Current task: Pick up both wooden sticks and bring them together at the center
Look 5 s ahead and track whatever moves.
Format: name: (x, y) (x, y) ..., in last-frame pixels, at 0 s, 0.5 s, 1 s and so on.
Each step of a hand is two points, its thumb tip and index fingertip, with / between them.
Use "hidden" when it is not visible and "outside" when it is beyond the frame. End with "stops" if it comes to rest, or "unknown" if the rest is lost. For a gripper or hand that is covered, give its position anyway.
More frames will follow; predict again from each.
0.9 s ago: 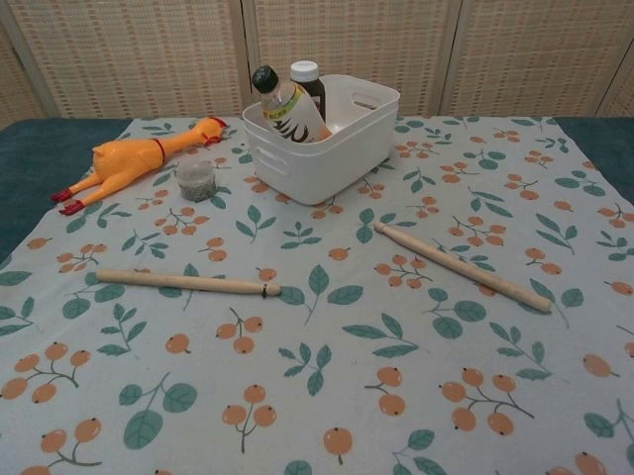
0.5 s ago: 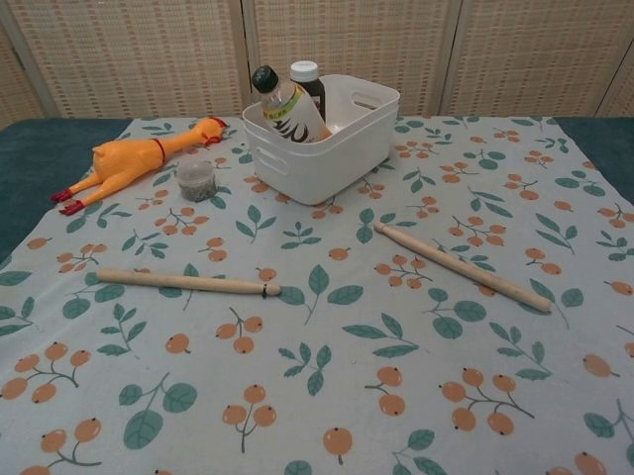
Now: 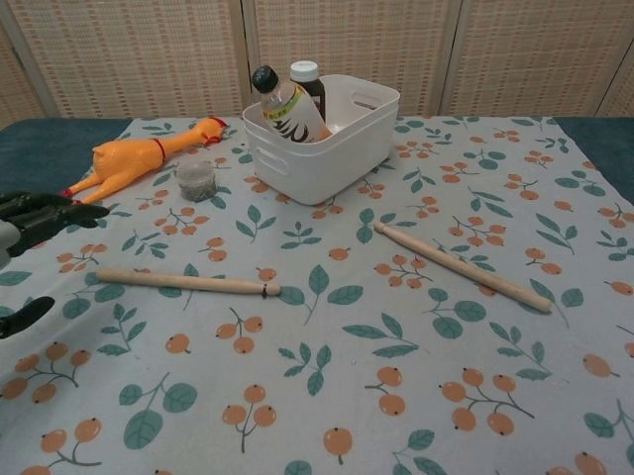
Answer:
wooden drumstick with black band: (188, 283) (188, 283) (187, 283) (180, 285) (178, 288) (181, 278) (166, 262) (142, 252) (134, 250) stops
plain wooden drumstick: (463, 267) (463, 267) (463, 267) (463, 267) (463, 267) (463, 267) (463, 267) (463, 267) (463, 267) (462, 268) (461, 286)
left hand: (52, 301)/(107, 212) (121, 293)/(170, 231) (143, 296)/(182, 254) (142, 299)/(164, 275) (141, 297)/(155, 282) (143, 288)/(155, 273) (127, 273)/(141, 257) (104, 265)/(118, 248) (97, 264)/(110, 246) stops
right hand: outside outside outside outside outside outside (579, 283)/(538, 230) (541, 297)/(504, 247) (517, 302)/(487, 265) (516, 302)/(498, 278) (526, 302)/(520, 286)

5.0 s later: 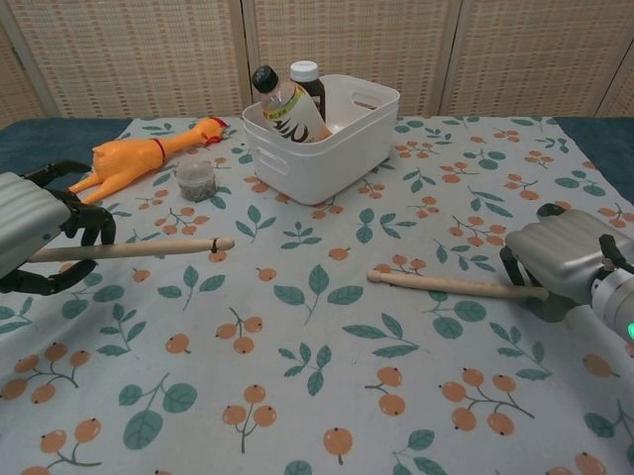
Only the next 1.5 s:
wooden drumstick with black band: (130, 249) (126, 244) (146, 212) (224, 194)
plain wooden drumstick: (461, 286) (458, 278) (431, 232) (384, 199)
left hand: (93, 263)/(106, 244) (90, 257)/(103, 239) (109, 237)/(120, 216) (178, 227)/(187, 203)
right hand: (526, 302)/(520, 286) (524, 294)/(516, 279) (501, 259)/(491, 240) (458, 235)/(448, 215)

